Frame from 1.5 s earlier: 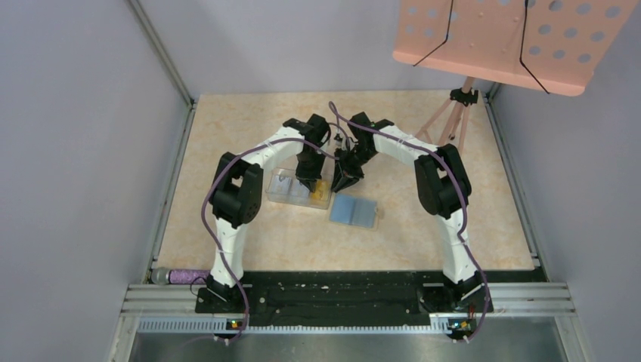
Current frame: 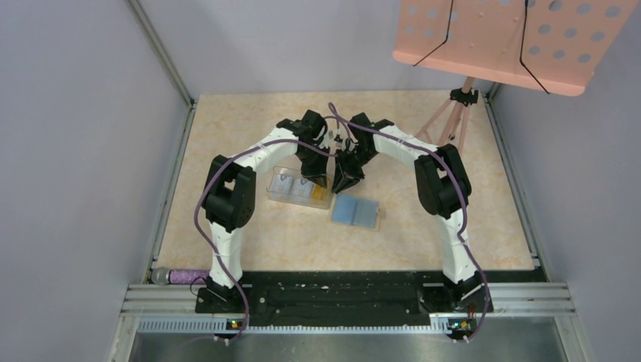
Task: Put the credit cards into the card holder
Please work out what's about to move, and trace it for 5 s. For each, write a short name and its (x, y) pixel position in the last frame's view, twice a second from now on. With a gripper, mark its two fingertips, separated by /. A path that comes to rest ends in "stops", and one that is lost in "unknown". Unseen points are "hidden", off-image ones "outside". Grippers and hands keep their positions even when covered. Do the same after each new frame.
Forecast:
gold credit card: (319, 191) (317, 181) (315, 171) (325, 176) (342, 196) (344, 205) (346, 207) (349, 208) (351, 209) stops
robot's left gripper: (326, 187)/(326, 187) (316, 172)/(316, 172) (312, 169)/(312, 169) (324, 169)/(324, 169) (340, 192)/(340, 192) (342, 202)/(342, 202) (344, 203)/(344, 203) (348, 203)/(348, 203) (351, 205)/(351, 205) stops
robot's right gripper: (332, 192)/(335, 193) (331, 185)/(335, 186) (346, 187)/(351, 188) (357, 198)/(362, 199) (368, 208)/(373, 208) (379, 210)/(381, 211) (382, 213)/(382, 213) stops

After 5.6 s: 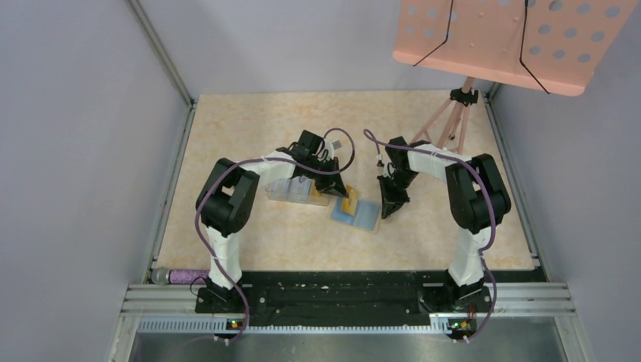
robot's left gripper: (348, 196)/(348, 196) (352, 200)/(352, 200) (354, 202)/(354, 202) (350, 201)/(350, 201) (350, 203)/(350, 203) (352, 205)/(352, 205) (351, 209)/(351, 209) (348, 201)/(348, 201) (351, 192)/(351, 192) (354, 198)/(354, 198) (353, 200)/(353, 200)

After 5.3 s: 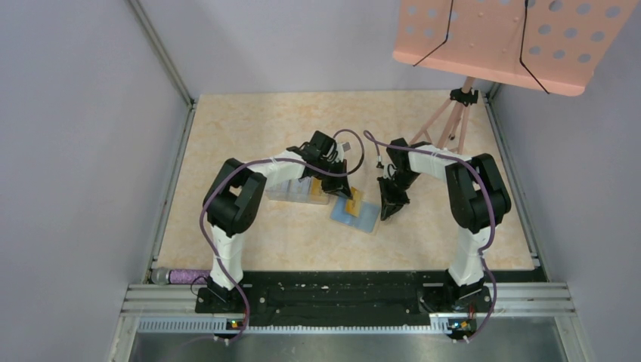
gold credit card: (355, 202) (353, 201) (354, 205) (355, 208) (355, 210) (355, 212) (355, 213) (354, 215) (354, 215) (356, 215) (361, 216)
robot's left gripper: (351, 197)/(351, 197) (350, 195)/(350, 195) (353, 200)/(353, 200) (354, 205)/(354, 205) (353, 206)/(353, 206) (354, 209)/(354, 209) (357, 209)/(357, 209) (353, 212)/(356, 211) (347, 209)/(354, 209) (346, 214)/(355, 214) (345, 213)/(353, 215)

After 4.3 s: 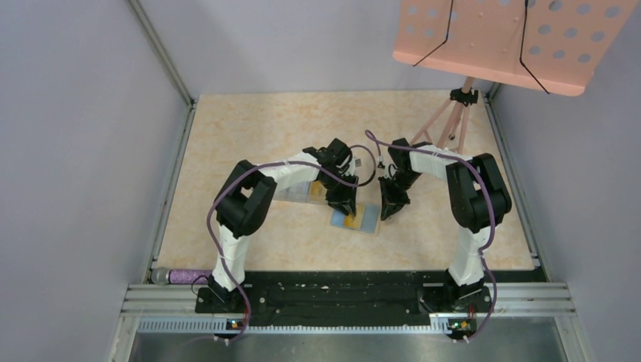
gold credit card: (354, 215) (359, 216) (363, 217) (371, 216) (380, 215) stops
blue open card holder: (356, 217) (356, 217) (356, 217) (362, 216) (370, 215) stops
clear plastic card tray: (298, 186) (298, 186) (298, 186) (298, 186) (298, 186) (298, 186) (298, 186) (308, 186) (336, 185) (348, 178) (355, 174)
silver credit card: (299, 187) (299, 187) (299, 187) (299, 187) (299, 187) (299, 187) (299, 187) (309, 187) (337, 187) (349, 180) (355, 177)
robot's left gripper: (348, 214)/(355, 215) (344, 212)/(354, 214) (353, 216)/(360, 217) (364, 217)/(370, 216) (357, 204)/(369, 205) (328, 174)/(339, 171) (263, 180)/(275, 174) (273, 191)/(278, 189) (303, 186)/(305, 185) (318, 183)/(320, 182) (323, 183)/(332, 178)
robot's right gripper: (383, 219)/(383, 219) (383, 219)/(383, 219) (383, 219)/(383, 219) (384, 219)/(384, 219) (397, 214)/(397, 214) (391, 195)/(402, 194) (363, 184)/(380, 182) (354, 177)/(370, 176) (348, 173)/(363, 173) stops

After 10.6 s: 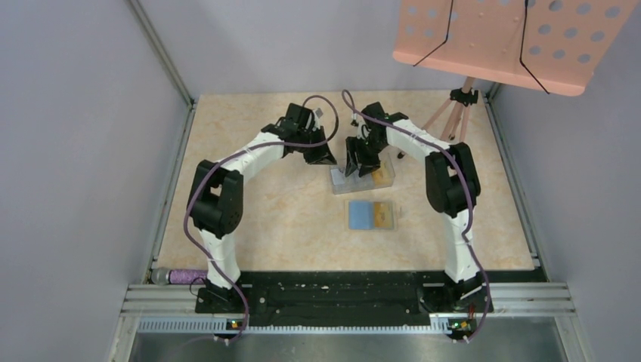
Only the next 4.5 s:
silver credit card: (362, 176) (362, 176) (362, 176) (362, 176) (362, 176) (362, 176) (361, 176) (358, 176) (355, 172) (351, 162)
robot's left gripper: (336, 163)/(336, 163) (342, 174)/(342, 174) (335, 180)/(335, 180) (337, 183)/(337, 183) (337, 185)/(337, 185) (338, 185)/(338, 185) (338, 185)/(338, 185) (339, 187)/(339, 187) (339, 186)/(339, 186) (326, 160)/(340, 162)

